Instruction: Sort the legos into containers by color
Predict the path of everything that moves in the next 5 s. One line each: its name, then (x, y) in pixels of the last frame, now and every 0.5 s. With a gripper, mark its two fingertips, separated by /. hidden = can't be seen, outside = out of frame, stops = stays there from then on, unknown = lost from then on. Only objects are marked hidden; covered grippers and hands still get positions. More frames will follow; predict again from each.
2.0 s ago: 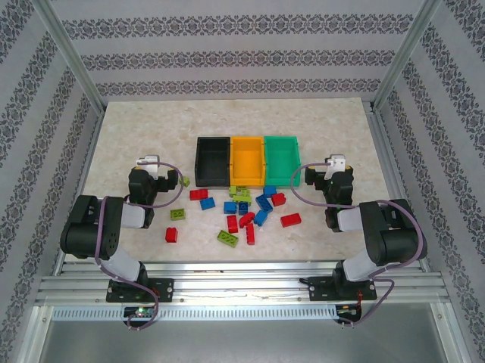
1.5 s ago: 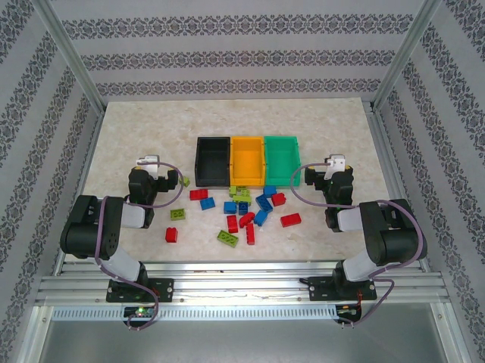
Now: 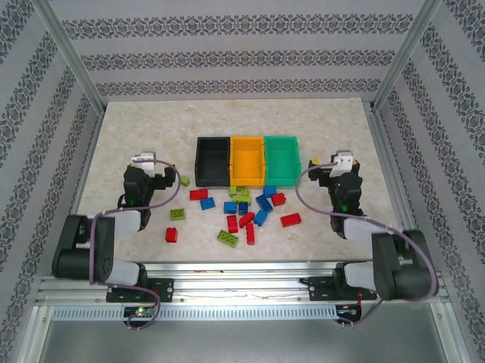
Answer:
small dark blue brick: (243, 208) (243, 208) (243, 208) hidden hidden hidden hidden (288, 171) (285, 165) stops
robot's left gripper: (142, 163)/(168, 164) (138, 163)/(163, 157) (154, 152)/(176, 143) (159, 152)/(180, 143) (172, 159)/(195, 155) (169, 159)/(195, 159) (172, 160)/(198, 161) (176, 162)/(202, 166) stops
robot's right gripper: (317, 158)/(344, 159) (319, 151)/(344, 157) (257, 197)/(276, 193) (238, 211)/(253, 206) (237, 209)/(249, 205) (240, 210)/(247, 207) (273, 158)/(280, 158) (279, 162)/(292, 163) (267, 199)/(279, 196) (257, 218)/(271, 215) (252, 220)/(268, 216)

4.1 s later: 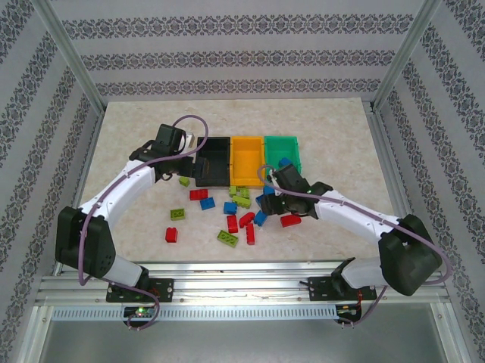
blue stepped brick: (261, 218) hidden hidden hidden hidden hidden (277, 160) (282, 172) hidden (286, 169) (286, 169)
robot's right gripper: (265, 205)/(277, 202) (257, 220)/(270, 216) (252, 220)/(268, 216) (255, 220)/(268, 216) (258, 217)/(267, 214) (272, 161)/(281, 160) (272, 153)/(283, 153) (267, 164)/(279, 163) (262, 203)/(274, 200) (258, 201)/(270, 197) (258, 202)/(269, 197)

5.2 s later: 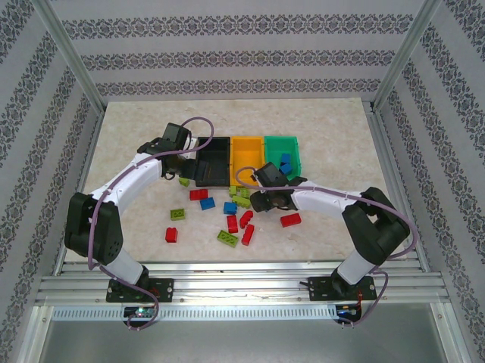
long blue brick: (264, 203) hidden hidden hidden hidden hidden (274, 153) stops
robot's right gripper: (256, 202)/(268, 197) (255, 204)/(266, 199) (259, 206)/(266, 202) (259, 198)/(265, 195) (273, 163)/(279, 162) (269, 157)/(280, 156) (263, 184)/(274, 181) (265, 188)/(277, 185) (266, 190)/(279, 187) (259, 195)/(271, 192) (260, 196)/(270, 194)

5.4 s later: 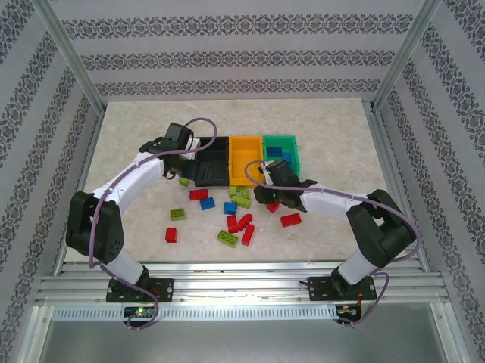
robot's left gripper: (178, 167)/(203, 174) (178, 167)/(203, 174) (182, 168)/(207, 175) (195, 170)/(217, 181) (219, 189)/(234, 204) (224, 201)/(236, 216) (227, 202)/(236, 214) (227, 204)/(234, 212) (228, 202)/(235, 210) (229, 188)/(236, 196) (251, 149)/(260, 154)
robot's right gripper: (259, 192)/(268, 189) (263, 186)/(272, 183) (274, 146)/(286, 147) (272, 167)/(283, 169) (271, 173)/(284, 173) (274, 173)/(287, 173) (272, 174)/(285, 174) (272, 175)/(285, 174) (272, 175)/(285, 175) (274, 172)/(287, 172) (281, 170)/(295, 170)

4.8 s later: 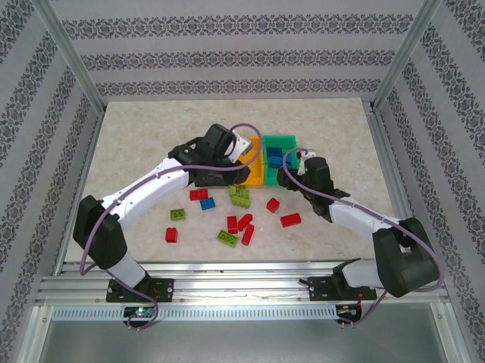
robot's left gripper: (236, 167)/(245, 173) (273, 138)/(281, 142) (269, 143)/(285, 149) (234, 167)/(252, 173) (203, 191)/(222, 197) (194, 204)/(215, 203) (195, 209)/(214, 205) (196, 209)/(214, 205) (197, 208)/(215, 204) (200, 205)/(212, 203) (220, 197)/(231, 195)
robot's right gripper: (280, 171)/(294, 171) (290, 168)/(304, 170) (298, 167)/(313, 171) (296, 168)/(310, 171) (293, 170)/(307, 174) (291, 170)/(304, 174) (284, 172)/(297, 175) (280, 173)/(293, 176) stops

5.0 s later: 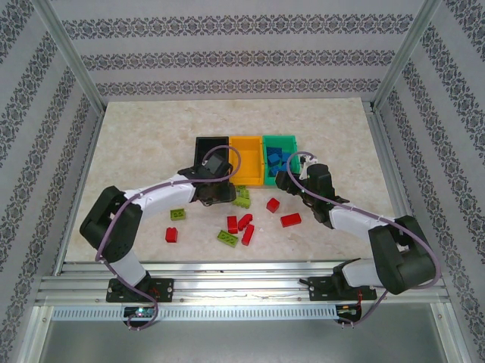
robot's left gripper: (219, 197)/(230, 195) (253, 158)/(264, 157) (272, 147)/(288, 147) (259, 153)/(280, 155) (226, 183)/(246, 185) (213, 198)/(230, 196) (220, 187)/(235, 183) (217, 176)/(233, 173) (192, 155)/(209, 152) (192, 156)/(209, 152) (191, 166)/(207, 162)
robot's right gripper: (279, 174)/(292, 176) (289, 169)/(302, 173) (294, 169)/(306, 175) (293, 171)/(305, 177) (284, 173)/(296, 178) (270, 186)/(275, 187) (261, 182)/(265, 183) (264, 182)/(271, 183) (267, 203)/(282, 201) (264, 208)/(277, 205) (260, 200)/(269, 198)

